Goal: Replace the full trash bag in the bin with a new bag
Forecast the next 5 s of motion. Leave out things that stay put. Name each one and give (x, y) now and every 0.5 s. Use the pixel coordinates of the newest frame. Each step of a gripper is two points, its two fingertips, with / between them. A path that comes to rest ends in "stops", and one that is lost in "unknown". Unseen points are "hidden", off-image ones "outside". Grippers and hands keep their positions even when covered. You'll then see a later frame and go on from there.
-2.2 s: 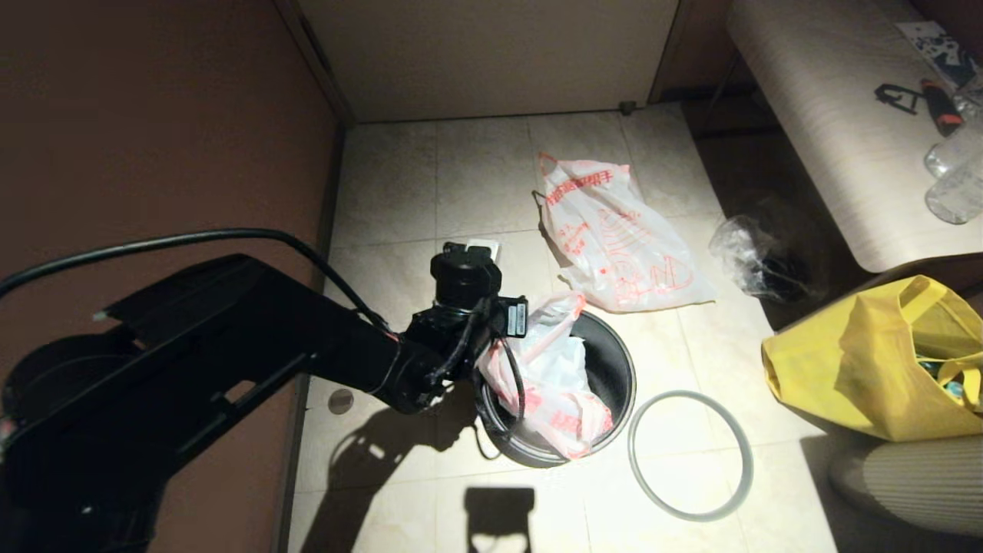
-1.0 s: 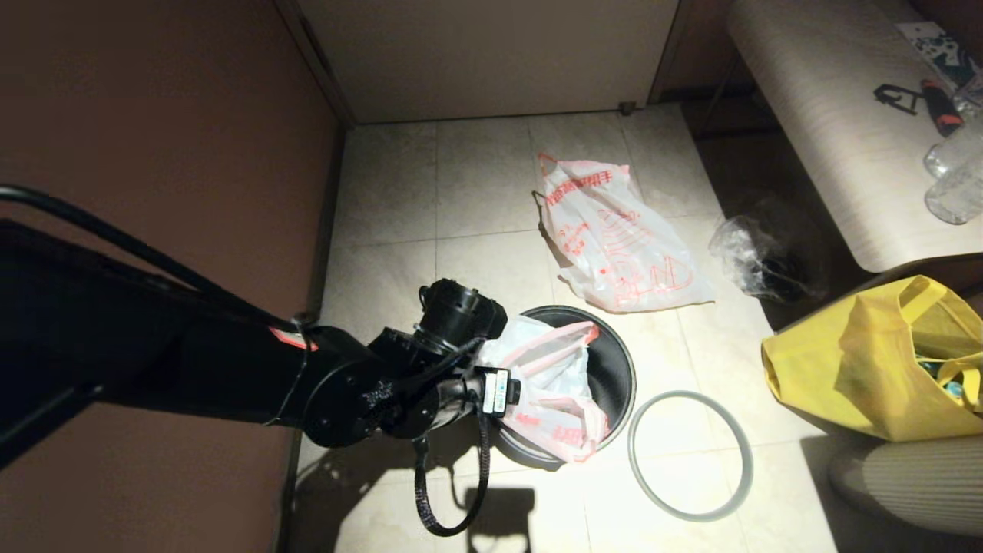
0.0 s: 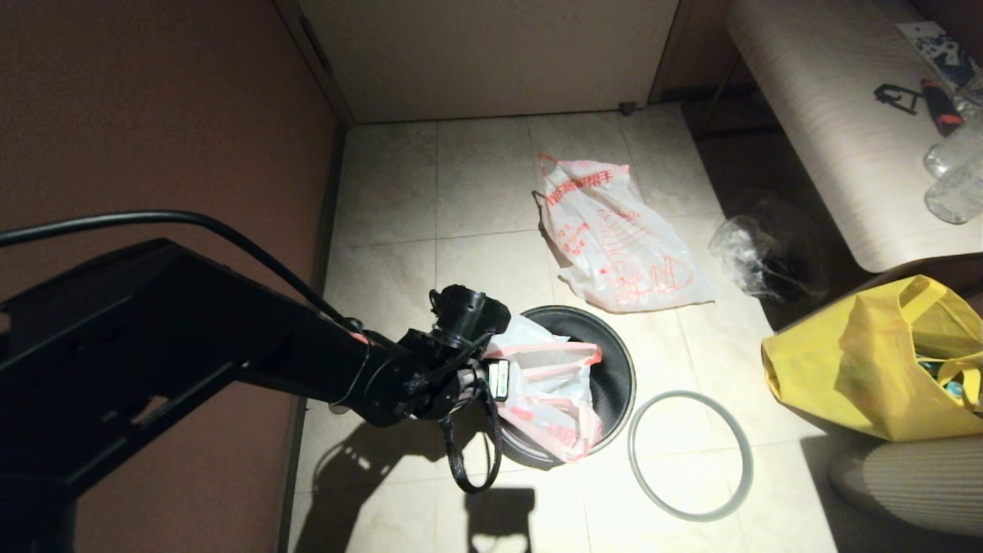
robot's left gripper: (480, 372)/(481, 372) (479, 362)/(480, 362) (483, 366)/(484, 366) (487, 373)/(488, 373) (477, 369)/(479, 369) (474, 368)/(476, 368) (471, 366)/(472, 366) (466, 363)/(467, 363) (460, 362)/(462, 362) (479, 388)/(480, 388) (477, 435)/(478, 435)
robot's right gripper: outside outside outside (864, 393)/(866, 393) (678, 414)/(679, 414) (595, 417)/(629, 416) (560, 434)/(611, 428) (549, 414)/(595, 409) (582, 411)/(583, 411) (633, 398)/(635, 398) (648, 437)/(649, 437)

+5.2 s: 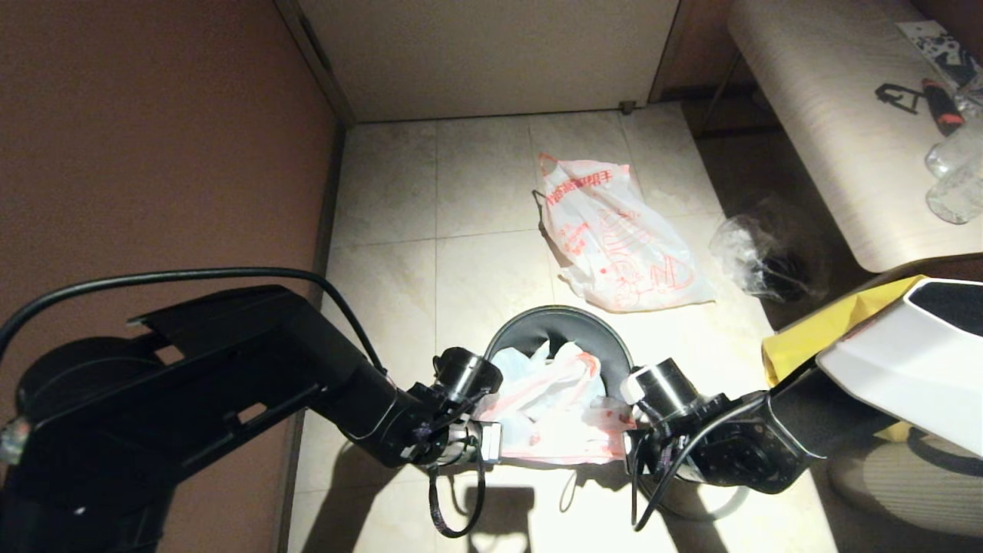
white plastic bag with red print: (550, 409) (550, 401) (528, 382) (526, 383) stops
black round trash bin: (556, 386) (552, 380) (529, 365) stops
robot's left gripper: (477, 441)/(478, 441) (489, 432)/(490, 432) (484, 421)/(485, 421) (458, 415)/(459, 415) (458, 409)/(459, 409) (464, 423)/(465, 423) (466, 421)/(467, 421) (444, 419)/(478, 423) (419, 430)/(475, 435) (449, 429)/(515, 418) (457, 430)/(521, 413)
robot's right gripper: (647, 446)/(648, 445) (630, 416)/(631, 416) (603, 377)/(604, 377) (614, 388)/(615, 388) (616, 399)/(617, 399) (613, 421)/(614, 421) (606, 416)/(608, 415) stops

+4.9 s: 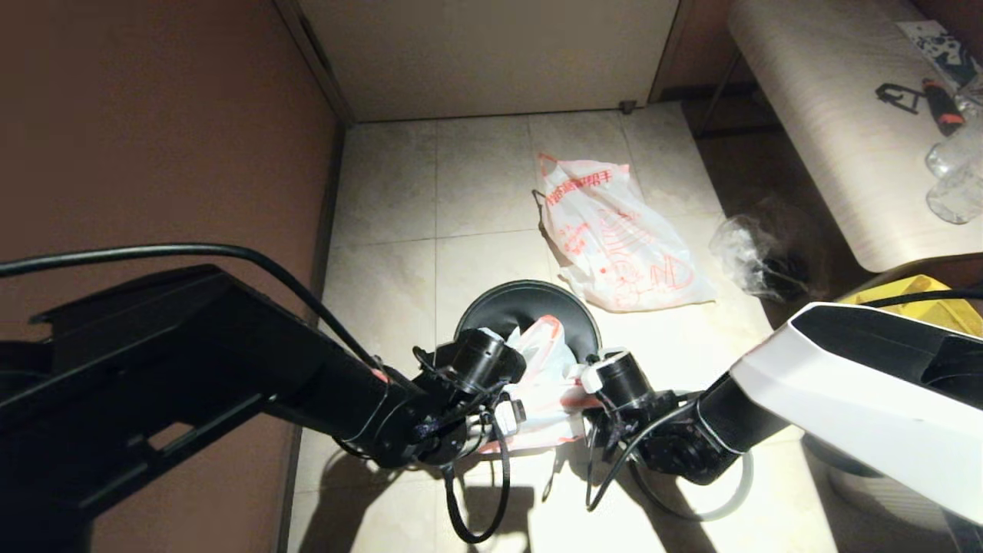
white plastic bag with red print: (524, 390) (525, 390) (526, 389) (526, 388) (525, 387) (524, 383) (516, 364) (495, 335) (482, 319) stops
black round trash bin: (527, 366) (527, 366) (527, 366) (528, 365) (530, 364) (533, 361) (528, 351) (509, 331) (492, 322) (489, 315) (487, 314)
robot's left gripper: (454, 428)/(519, 412) (467, 430)/(532, 412) (463, 440)/(531, 422) (473, 424)/(536, 403) (450, 417)/(505, 388) (466, 399)/(493, 384) (472, 381)/(476, 379) (441, 348)/(445, 345) (427, 325)/(431, 322) (424, 331)/(428, 328) (426, 335)/(430, 332)
robot's right gripper: (607, 413)/(608, 413) (606, 414)/(607, 414) (605, 415)/(606, 414) (604, 416)/(606, 416) (604, 416)/(605, 416) (603, 415)/(604, 415) (598, 400)/(599, 400) (572, 368)/(573, 368) (556, 353)/(557, 353) (540, 364)/(562, 357) (523, 372)/(562, 359)

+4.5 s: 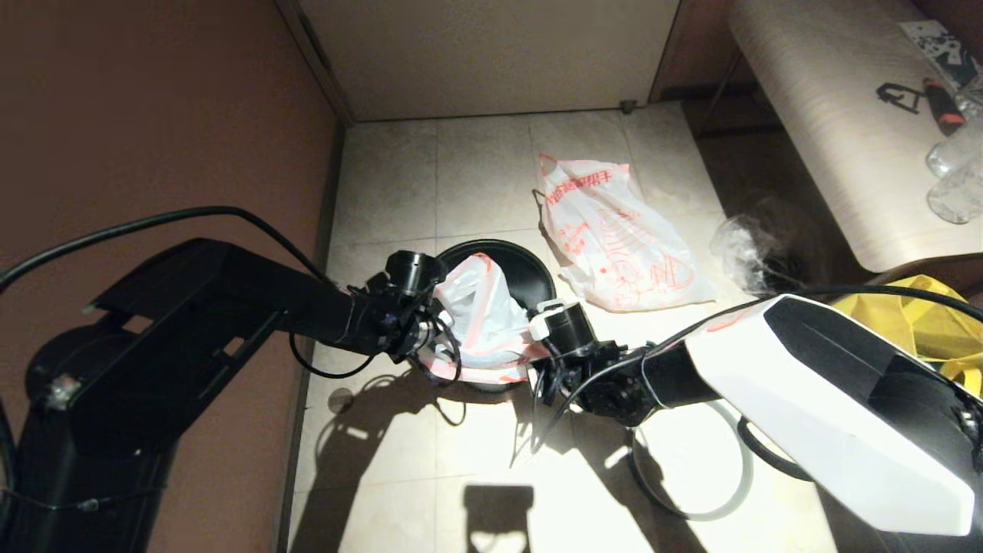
robot's right gripper: (539, 365)/(563, 358) (524, 370)/(561, 358) (539, 343)/(541, 343) (532, 361)/(562, 347) (524, 364)/(567, 338) (548, 341)/(558, 335) (566, 330)/(567, 329) (588, 300)/(589, 300) (593, 314)/(594, 313) (580, 322)/(605, 316) (556, 349)/(604, 338)

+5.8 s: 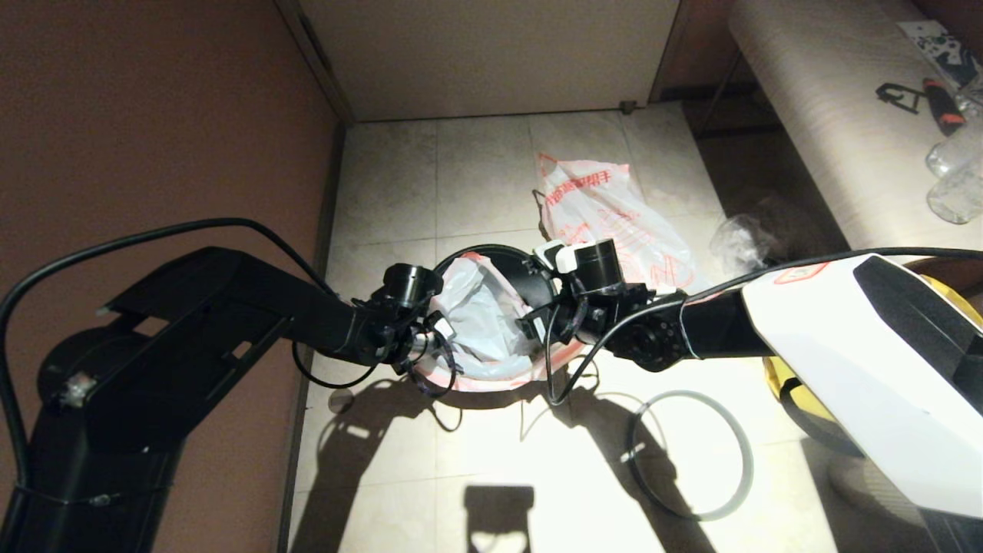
white plastic bag with red print: (493, 327) (496, 326) (501, 324) (505, 331) (512, 344) (514, 356) (516, 367) (521, 378) (526, 384) (530, 383) (535, 384)
black round trash bin: (493, 318) (493, 318) (493, 318) (495, 322) (501, 335) (503, 346) (504, 358) (507, 366) (511, 368) stops
robot's left gripper: (431, 346)/(435, 343) (431, 348)/(435, 345) (434, 353)/(438, 350) (436, 357)/(440, 354) (444, 373)/(449, 370) (441, 378)/(445, 375) (441, 376)/(446, 374) (444, 385)/(449, 383) stops
robot's right gripper: (518, 317)/(570, 294) (523, 311)/(551, 297) (557, 278)/(558, 277) (574, 277)/(575, 276) (577, 281)/(578, 281) (577, 290)/(578, 290) (579, 299)/(582, 298) (568, 308)/(601, 297) (559, 328)/(604, 313) (588, 358)/(637, 335) (586, 374)/(631, 348)

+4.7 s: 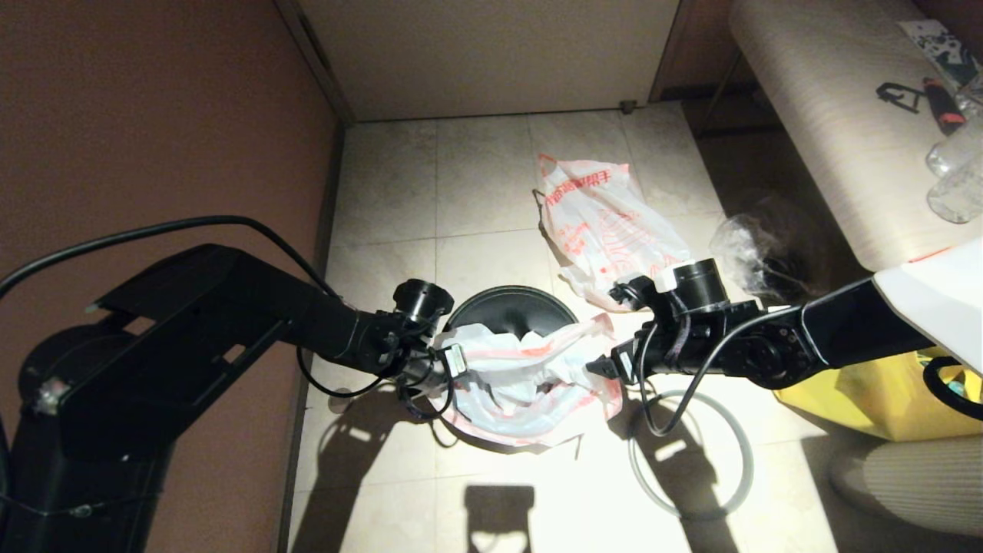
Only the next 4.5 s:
white plastic bag with red print: (531, 383) (536, 385) (540, 389) (541, 393) (537, 388) (536, 383) (543, 390) (547, 393) (548, 396) (555, 399)
black round trash bin: (511, 367) (516, 371) (521, 375) (525, 379) (525, 379) (525, 382) (534, 389) (536, 390) (539, 390) (547, 394)
robot's left gripper: (448, 381)/(453, 380) (453, 386)/(458, 385) (457, 391)/(462, 389) (462, 394)/(467, 392) (461, 394)/(466, 392) (461, 398)/(466, 396) (470, 405)/(475, 403) (469, 402)/(474, 401) (475, 402)/(480, 400) (483, 406)/(488, 405)
robot's right gripper: (588, 364)/(636, 339) (591, 376)/(636, 350) (605, 356)/(614, 351) (596, 346)/(597, 346) (601, 321)/(602, 321) (598, 300)/(599, 299) (594, 318)/(594, 318) (605, 333)/(606, 333) (583, 356)/(584, 356) (564, 340)/(565, 339)

